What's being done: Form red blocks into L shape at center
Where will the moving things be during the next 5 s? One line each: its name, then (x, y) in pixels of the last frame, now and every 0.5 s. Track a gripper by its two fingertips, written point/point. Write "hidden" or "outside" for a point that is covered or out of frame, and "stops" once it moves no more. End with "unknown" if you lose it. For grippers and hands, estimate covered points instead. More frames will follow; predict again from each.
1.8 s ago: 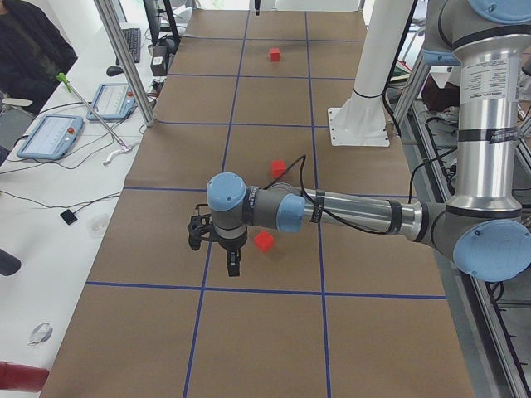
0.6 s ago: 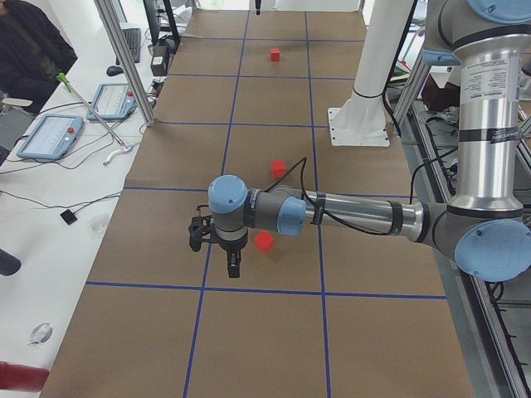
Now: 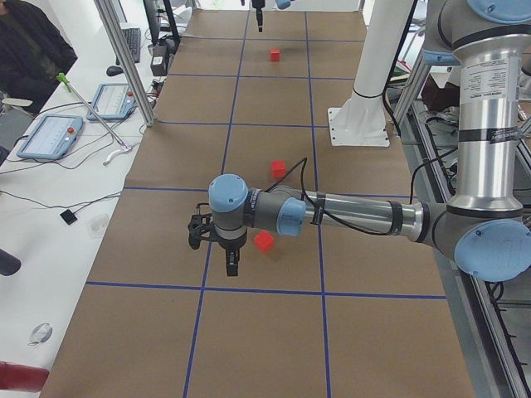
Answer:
red block: (275, 55) (275, 55) (275, 55) (275, 55) (275, 55) (275, 55) (273, 61) (268, 74) (263, 88) (265, 98) (268, 109)
robot's right gripper: (261, 33)/(260, 27) (264, 44)/(262, 38) (270, 53)/(267, 47) (273, 55)/(270, 48) (274, 55)/(271, 49) (276, 57)/(274, 51) (275, 57)/(273, 53) (263, 63)/(262, 59) (264, 90)/(264, 86) (267, 114)/(269, 108) (271, 122)/(272, 116)

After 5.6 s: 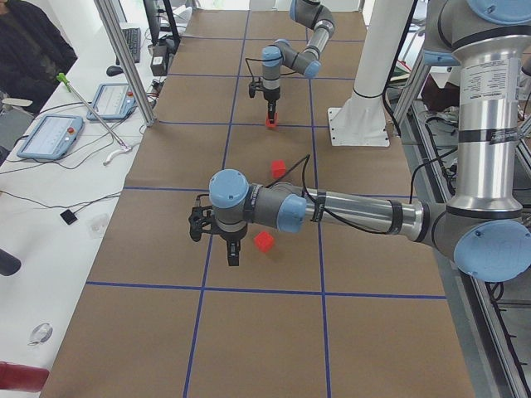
red block: (278, 168) (278, 168) hidden hidden hidden hidden (278, 168) (278, 167) (276, 163) (267, 148) (258, 132)
robot's left gripper: (234, 260)/(235, 232) (234, 260)/(235, 231) (235, 247)/(234, 220) (244, 202)/(240, 179) (266, 177)/(260, 158) (276, 170)/(271, 153) (281, 173)/(276, 157) (280, 173)/(276, 159) (277, 165)/(276, 157) (259, 137)/(260, 129) (251, 124)/(251, 117)
robot's right gripper: (272, 124)/(273, 118) (272, 125)/(273, 118) (271, 124)/(272, 113) (261, 102)/(264, 93) (257, 82)/(259, 74) (256, 79)/(258, 71) (253, 75)/(256, 67) (250, 68)/(252, 60) (249, 66)/(251, 58) stops

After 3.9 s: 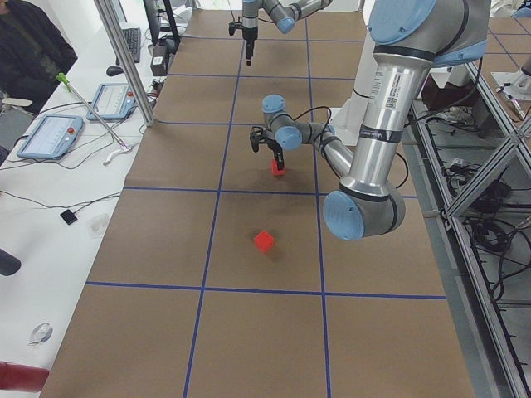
red block: (278, 167) (269, 151) (260, 135) (251, 119) (253, 119) (256, 120) (258, 121) (260, 121) stops
robot's left gripper: (279, 169)/(278, 160) (262, 142)/(263, 134) (251, 126)/(252, 119) (251, 120)/(252, 113) (255, 120)/(256, 114) (257, 122)/(259, 115) (259, 122)/(260, 115) (262, 121)/(263, 114) stops

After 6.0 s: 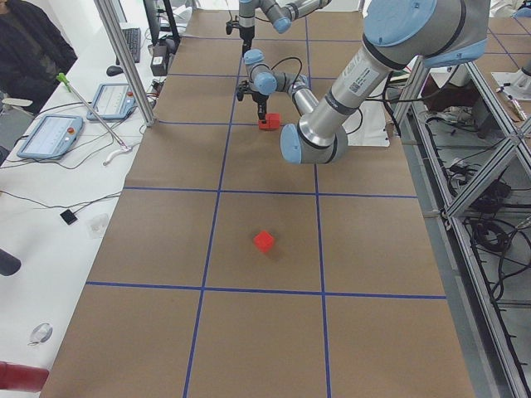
robot's left gripper: (264, 123)/(265, 116) (265, 123)/(266, 116) (266, 124)/(267, 115) (264, 121)/(265, 108) (256, 135)/(259, 120) (243, 185)/(253, 169) (242, 230)/(257, 213) (243, 243)/(258, 226) (245, 246)/(258, 228) (249, 245)/(262, 227) (254, 246)/(267, 230)

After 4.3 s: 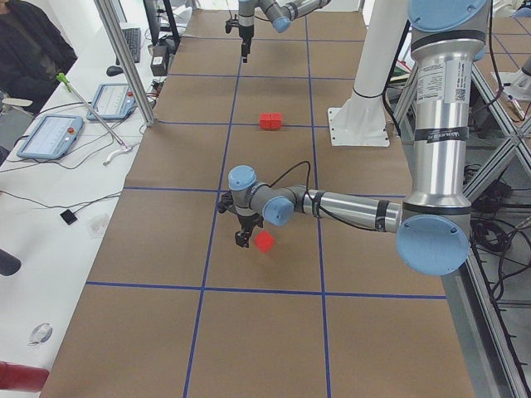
red block: (264, 241) (264, 235) (265, 229) (266, 217) (266, 183) (266, 149) (264, 129) stops
robot's left gripper: (247, 245)/(260, 228) (251, 245)/(265, 228) (258, 244)/(267, 233) (257, 216)/(263, 206) (264, 163)/(261, 154) (274, 136)/(265, 132) (270, 132)/(259, 130) stops

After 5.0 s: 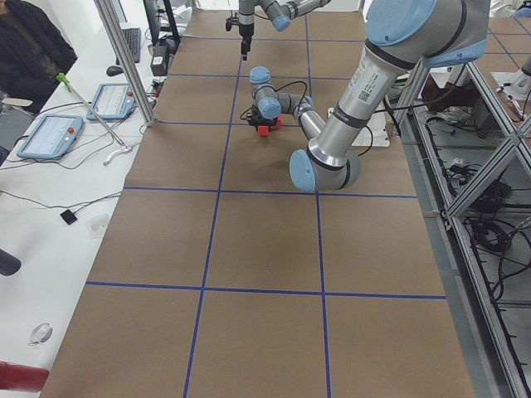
robot's left gripper: (268, 131)/(258, 130) (269, 131)/(258, 131) (270, 131)/(259, 131) (270, 131)/(259, 131) (272, 130)/(258, 130) (274, 128)/(256, 128) (274, 129)/(256, 128) (277, 132)/(258, 132) (279, 135)/(261, 135) (282, 135)/(264, 135) (286, 134)/(268, 135)

